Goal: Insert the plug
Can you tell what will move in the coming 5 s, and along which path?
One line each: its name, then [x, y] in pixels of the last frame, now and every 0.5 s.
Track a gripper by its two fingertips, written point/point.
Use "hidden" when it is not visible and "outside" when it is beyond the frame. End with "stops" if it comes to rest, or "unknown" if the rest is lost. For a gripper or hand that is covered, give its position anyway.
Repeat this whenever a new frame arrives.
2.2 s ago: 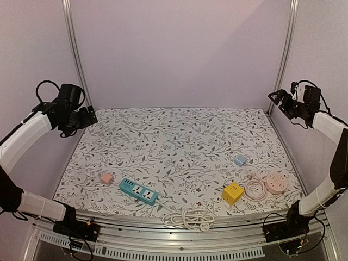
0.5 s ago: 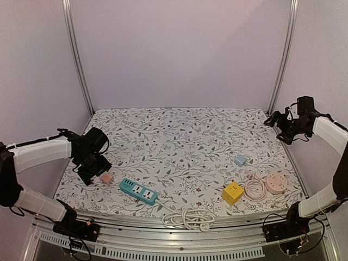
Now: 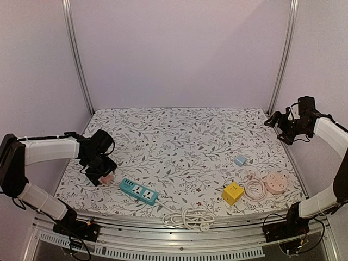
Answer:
pink cube plug: [107, 178] [107, 179] hidden hidden hidden [192, 148] [203, 149] [213, 152] [219, 154] [224, 157] [226, 159]
robot's left gripper: [101, 183]/[113, 172] [105, 184]/[116, 174] [107, 183]/[114, 177] [115, 168]/[123, 164] [138, 151]/[147, 150] [172, 148]/[180, 152] [199, 148]/[205, 156] [207, 151]/[212, 159] [215, 155]/[220, 163] [219, 157]/[224, 165] [220, 159]/[225, 168]
robot's right gripper: [265, 123]/[277, 137] [265, 125]/[277, 138] [265, 125]/[277, 139] [263, 125]/[275, 138] [256, 127]/[266, 140] [251, 128]/[261, 140] [243, 132]/[253, 144] [233, 137]/[242, 148] [227, 143]/[233, 153] [223, 149]/[228, 157] [224, 152]/[227, 159]

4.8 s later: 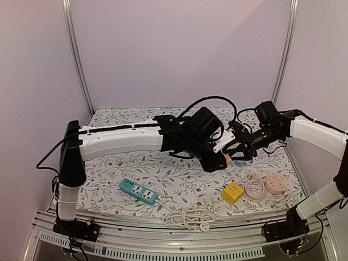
pink cube plug: [226, 159] [227, 160] [228, 160] [228, 160] [226, 160] [226, 155] [228, 145] [230, 140] [231, 141] [232, 143] [233, 145]
robot's left gripper: [220, 158]/[225, 167] [221, 158]/[226, 167] [221, 158]/[227, 167] [221, 159]/[226, 168] [220, 158]/[225, 167] [202, 151]/[214, 173] [153, 132]/[174, 150] [113, 160]/[137, 161] [111, 181]/[130, 168] [118, 188]/[133, 173] [120, 191]/[133, 178]
robot's right gripper: [223, 152]/[227, 158] [224, 154]/[227, 161] [224, 156]/[226, 161] [223, 158]/[226, 161] [223, 159]/[225, 161] [223, 152]/[226, 154] [226, 138]/[230, 140] [228, 138]/[233, 139] [228, 138]/[233, 140] [230, 141]/[235, 142] [232, 143]/[236, 144]

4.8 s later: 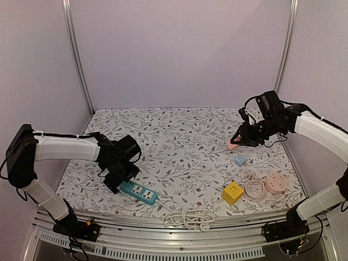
pink cube plug: [233, 144] [234, 147] [234, 147] [235, 147] [235, 147] [235, 146] [231, 138] [217, 137] [201, 147] [188, 156] [185, 162]
teal power strip: [138, 191] [138, 191] [148, 184] [169, 173] [178, 169] stops
robot's left gripper: [119, 191]/[133, 177] [123, 190]/[134, 179] [135, 179]/[144, 172] [161, 163]/[171, 158] [170, 162]/[182, 158] [169, 162]/[188, 158] [154, 142]/[176, 139] [130, 150]/[152, 150] [110, 155]/[131, 158] [89, 145]/[111, 145] [80, 146]/[100, 144]
robot's right gripper: [231, 142]/[236, 143] [232, 144]/[236, 146] [232, 144]/[236, 146] [233, 144]/[238, 146] [233, 145]/[238, 146] [233, 144]/[238, 145] [230, 137]/[234, 139] [217, 131]/[222, 133] [198, 143]/[203, 144] [184, 151]/[190, 152] [182, 160]/[188, 160]

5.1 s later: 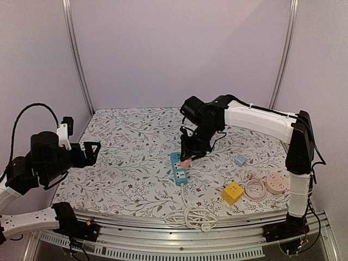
pink cube plug: [185, 163] [182, 165] [182, 170] [181, 170] [181, 171] [181, 172] [180, 172] [181, 171] [183, 171] [192, 172] [194, 172]
teal power strip: [179, 169] [179, 169] [179, 169] [179, 169] [179, 169] [179, 169] [179, 169] [180, 169] [182, 169] [193, 168] [195, 168]
robot's left gripper: [81, 146]/[101, 145] [84, 150]/[106, 151] [84, 150]/[105, 151] [84, 151]/[105, 152] [84, 151]/[105, 152] [84, 151]/[106, 153] [84, 151]/[105, 152] stops
robot's right gripper: [182, 160]/[188, 161] [178, 163]/[184, 163] [178, 168]/[184, 168] [177, 168]/[184, 168] [177, 169]/[183, 169] [177, 171]/[183, 171] [177, 170]/[183, 170] [178, 169]/[184, 169] [181, 169]/[187, 168] [190, 170]/[196, 169] [192, 170]/[198, 169]

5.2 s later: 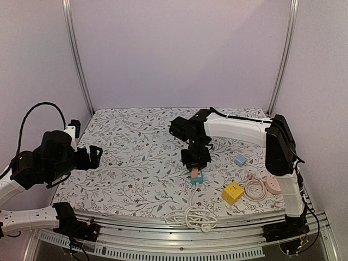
pink cube plug: [195, 172] [195, 173] [194, 173] [192, 172] [191, 171] [191, 171] [191, 171] [191, 171] [191, 171] [189, 173] [187, 177]
teal power strip: [196, 168] [196, 168] [195, 168] [194, 168] [192, 167] [192, 167] [192, 167] [192, 167] [194, 168] [196, 171] [197, 177]
robot's left gripper: [81, 150]/[103, 151] [81, 150]/[102, 151] [80, 149]/[102, 150] [80, 145]/[101, 145] [112, 138]/[135, 139] [157, 150]/[179, 154] [179, 163]/[196, 168] [181, 168]/[195, 173] [186, 169]/[192, 171] [183, 172]/[188, 175] [184, 176]/[188, 180]
robot's right gripper: [192, 171]/[198, 170] [192, 173]/[198, 172] [191, 171]/[197, 171] [181, 159]/[200, 159] [196, 141]/[216, 144] [236, 135]/[254, 142] [242, 146]/[259, 152] [243, 147]/[260, 153] [243, 148]/[260, 153] [243, 150]/[260, 155] [239, 154]/[254, 158]

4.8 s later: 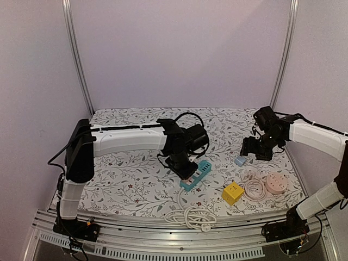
light blue cube plug: [240, 160] [240, 160] [240, 160] [240, 160] [240, 160] hidden hidden hidden [240, 160] [240, 157] [241, 142]
robot's left gripper: [183, 175]/[187, 178] [184, 176]/[190, 183] [183, 173]/[195, 186] [187, 170]/[200, 183] [190, 167]/[203, 179] [190, 166]/[202, 177] [191, 165]/[203, 176] [190, 164]/[203, 175] [190, 164]/[202, 174] [191, 160]/[204, 168] [186, 142]/[202, 146]
robot's right gripper: [241, 154]/[257, 158] [236, 157]/[251, 160] [237, 154]/[252, 158] [233, 153]/[247, 153] [233, 159]/[245, 153] [236, 164]/[246, 157] [236, 163]/[244, 156] [238, 165]/[246, 159] [238, 164]/[244, 160] [238, 159]/[244, 155] [238, 146]/[244, 143]

